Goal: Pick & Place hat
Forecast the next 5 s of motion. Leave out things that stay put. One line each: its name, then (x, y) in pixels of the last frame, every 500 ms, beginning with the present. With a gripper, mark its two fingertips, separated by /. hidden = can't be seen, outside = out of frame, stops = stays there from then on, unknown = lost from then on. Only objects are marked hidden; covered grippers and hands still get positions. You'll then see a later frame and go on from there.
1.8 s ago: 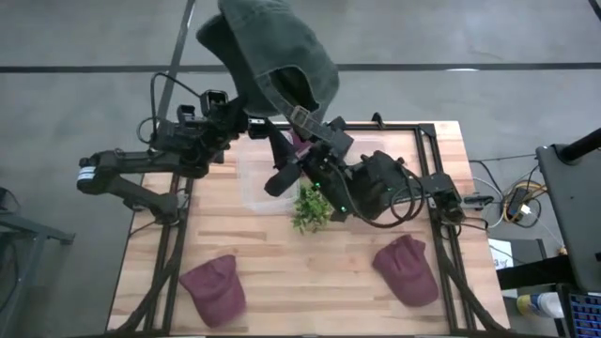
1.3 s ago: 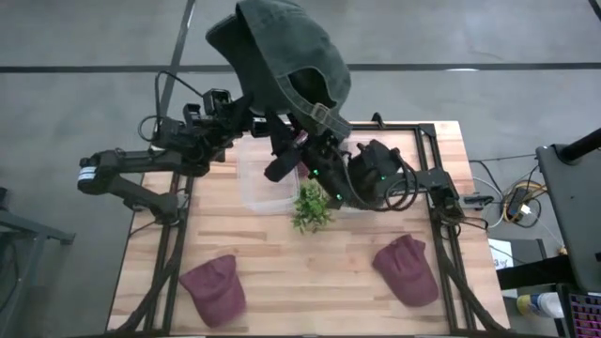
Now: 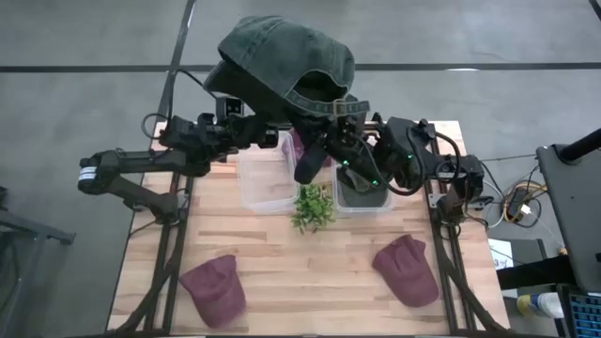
dark green cap: (285, 69) (357, 33) (367, 69) (362, 122) (370, 124) (351, 154) (361, 166) (362, 173) (359, 175) stops
robot's left gripper: (269, 116)/(266, 116) (267, 118)/(253, 117) (268, 130)/(253, 131) (270, 128)/(255, 130) (272, 122)/(257, 123) (278, 121)/(266, 121) (280, 123)/(268, 122) (284, 126)/(274, 126) (286, 126)/(276, 126) (286, 126)/(276, 126) (289, 131)/(281, 131)
robot's right gripper: (294, 101)/(294, 100) (332, 62)/(332, 62) (367, 100)/(367, 100) (384, 144)/(384, 144) (389, 149)/(389, 148) (373, 172)/(373, 172) (385, 181)/(386, 181) (377, 183)/(378, 183) (375, 184)/(376, 183) (366, 183)/(380, 178) (360, 206)/(372, 199)

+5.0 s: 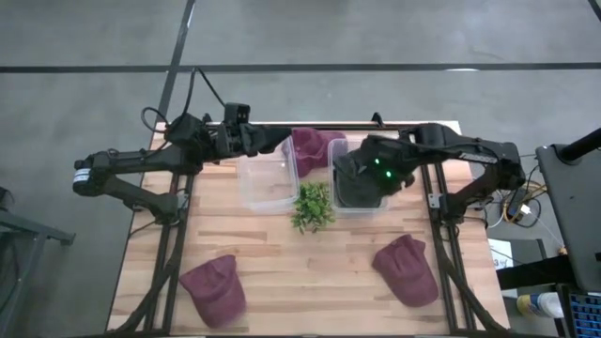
maroon cap: (407, 270) (407, 270) (407, 270) (407, 270) (406, 269) (404, 264) (402, 259) (399, 254) stops
robot's left gripper: (289, 131)/(281, 131) (295, 146)/(288, 148) (296, 148)/(290, 151) (298, 149)/(293, 151) (298, 147)/(293, 148) (298, 146)/(293, 146) (298, 146)/(293, 145) (298, 146)/(293, 145) (298, 151)/(293, 151) (296, 164)/(289, 165) (295, 168)/(287, 170)
robot's right gripper: (360, 206)/(372, 199) (379, 253)/(392, 246) (404, 306)/(413, 293) outside/(432, 323) (436, 322)/(434, 305) (423, 306)/(422, 292) (414, 295)/(414, 294) (411, 297)/(411, 296) (408, 308)/(411, 298) (409, 302)/(411, 284) (411, 291)/(413, 276)

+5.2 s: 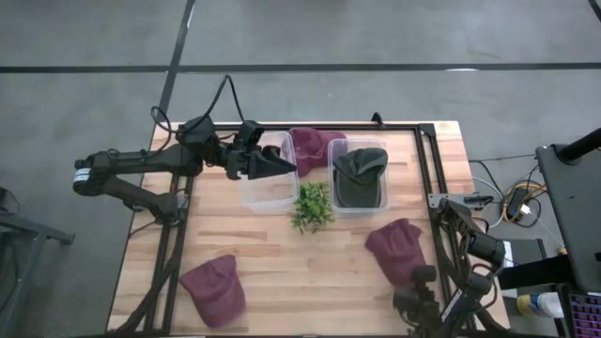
maroon cap: (397, 252) (390, 252) (352, 250) (358, 173) (361, 139) (282, 185) (320, 125) (359, 66) (343, 42) (300, 48) (281, 49)
robot's left gripper: (295, 168)/(287, 170) (296, 162)/(290, 163) (291, 150)/(282, 149) (237, 122)/(215, 126) (239, 127)/(217, 130) (231, 123)/(208, 126) (160, 102)/(134, 113) (218, 97)/(200, 107) (265, 86)/(255, 97) (280, 87)/(277, 97) (277, 81)/(276, 84)
robot's right gripper: (412, 282)/(414, 269) (405, 269)/(405, 268) (385, 256)/(386, 256) (395, 198)/(395, 197) (391, 162)/(391, 162) (316, 182)/(316, 181) (324, 151)/(324, 150) (365, 72)/(365, 72) (342, 77)/(342, 76) (318, 77)/(318, 77) (307, 83)/(307, 82)

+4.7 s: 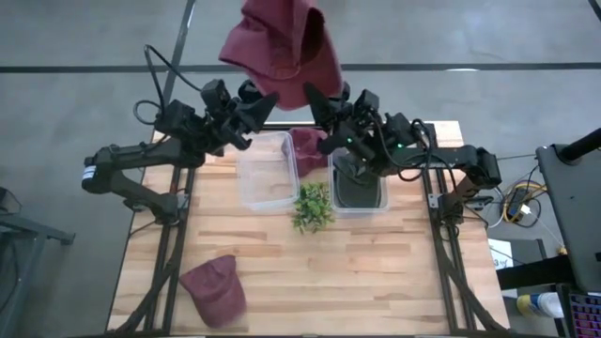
maroon cap: (285, 52) (278, 47) (270, 42) (265, 77) (260, 121) (260, 147) (261, 166) (263, 173) (264, 180) stops
robot's left gripper: (279, 83)/(276, 93) (276, 80)/(276, 81) (259, 62)/(259, 62) (255, 96)/(256, 96) (243, 137)/(243, 137) (248, 162)/(248, 162) (247, 178)/(247, 177) (250, 183)/(253, 182) (256, 182)/(265, 179) (265, 198)/(273, 199) (256, 234)/(260, 240)
robot's right gripper: (308, 82)/(308, 82) (308, 83)/(308, 82) (290, 109)/(293, 101) (316, 144)/(318, 127) (360, 123)/(363, 103) (363, 122)/(365, 102) (363, 122)/(366, 102) (362, 122)/(365, 103) (358, 129)/(360, 110) (340, 202)/(332, 187) (314, 269)/(311, 256)

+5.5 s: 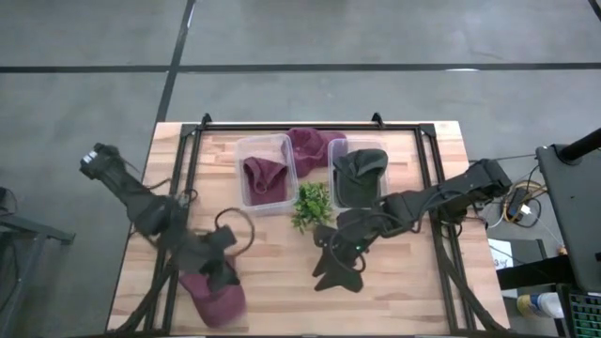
robot's left gripper: (236, 275)/(240, 283) (228, 332)/outside (228, 327)/outside (245, 336)/outside (243, 305)/(252, 313) (243, 304)/(252, 313) (237, 319)/(243, 331) (233, 318)/(240, 327) (234, 319)/(239, 326) (233, 316)/(237, 323) (228, 308)/(238, 323)
robot's right gripper: (316, 290)/(313, 278) (340, 289)/(335, 275) stops

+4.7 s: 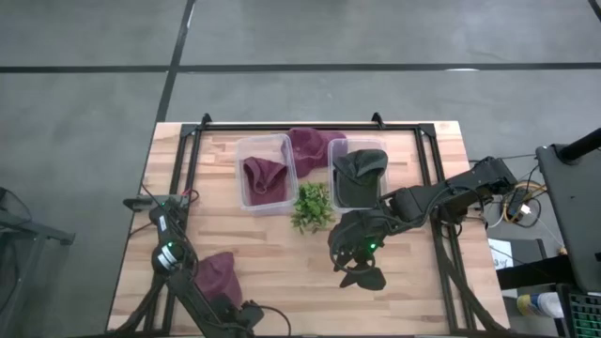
maroon cap: (212, 285) (209, 282) (207, 277) (206, 272) (207, 275) (208, 279) (205, 273) (204, 265) (213, 262) (233, 259) (262, 257)
robot's left gripper: (231, 312)/(238, 321) (224, 304)/(236, 319) (219, 301)/(232, 315) (204, 289)/(219, 300) (201, 304)/(215, 318) (193, 309)/(206, 323) (195, 298)/(209, 310) (196, 293)/(202, 299) (203, 293)/(203, 293) (220, 292)/(221, 292) (229, 285)/(229, 285)

